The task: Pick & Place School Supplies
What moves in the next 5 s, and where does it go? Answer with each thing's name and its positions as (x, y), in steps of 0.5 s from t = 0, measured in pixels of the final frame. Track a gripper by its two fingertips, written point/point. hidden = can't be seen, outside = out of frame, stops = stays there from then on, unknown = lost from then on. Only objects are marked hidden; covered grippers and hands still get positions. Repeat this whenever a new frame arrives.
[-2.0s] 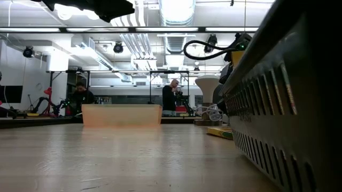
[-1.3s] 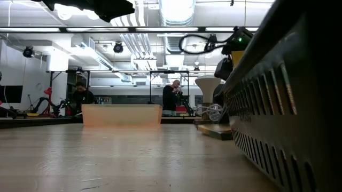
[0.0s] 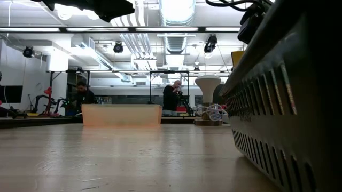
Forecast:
robot's right gripper: (241, 79)/(241, 79) (246, 76)/(246, 76) (255, 67)/(255, 67) (259, 72)/(259, 72) (259, 72)/(259, 72) (259, 72)/(259, 72) (257, 71)/(257, 71) (257, 69)/(254, 71) (260, 68)/(248, 75) (263, 64)/(248, 72) (276, 53)/(260, 61)

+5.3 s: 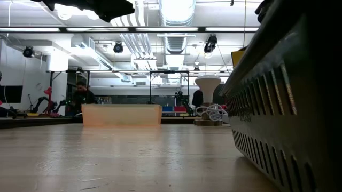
yellow Crayola box: hidden hidden hidden hidden hidden hidden (250, 60) (238, 15) hidden hidden hidden
robot's right gripper: (263, 62)/(248, 68) (275, 69)/(257, 75) (274, 78)/(259, 82) (273, 83)/(259, 86) (267, 86)/(259, 88) (267, 85)/(264, 86) (250, 63)/(247, 64) (233, 15)/(231, 18) outside outside outside

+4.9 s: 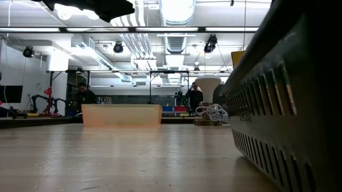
yellow Crayola box: hidden (253, 12) (261, 28) (266, 44) (271, 52) (278, 60) hidden hidden hidden hidden hidden
robot's right gripper: outside (256, 7)/(255, 12) (273, 28)/(271, 33) (284, 36)/(281, 42) (288, 40)/(285, 45) (290, 36)/(281, 53) (270, 11)/(263, 28) outside outside outside outside

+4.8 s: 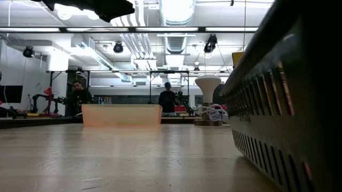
robot's left gripper: (132, 10)/(130, 6) (132, 10)/(130, 6) (132, 10)/(130, 6) (132, 10)/(130, 6) (132, 10)/(130, 6) (132, 10)/(130, 6) (132, 11)/(130, 6) (129, 16)/(129, 13) (112, 27)/(112, 21) (97, 24)/(92, 16) (85, 32)/(76, 23)
robot's right gripper: outside outside outside (254, 20)/(251, 24) (257, 44)/(254, 48) (263, 45)/(260, 49) stops

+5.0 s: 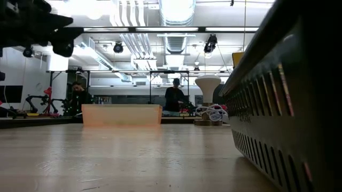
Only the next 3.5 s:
robot's left gripper: (85, 32)/(76, 23) (86, 47)/(76, 38) (88, 65)/(79, 56) (88, 67)/(79, 59) stops

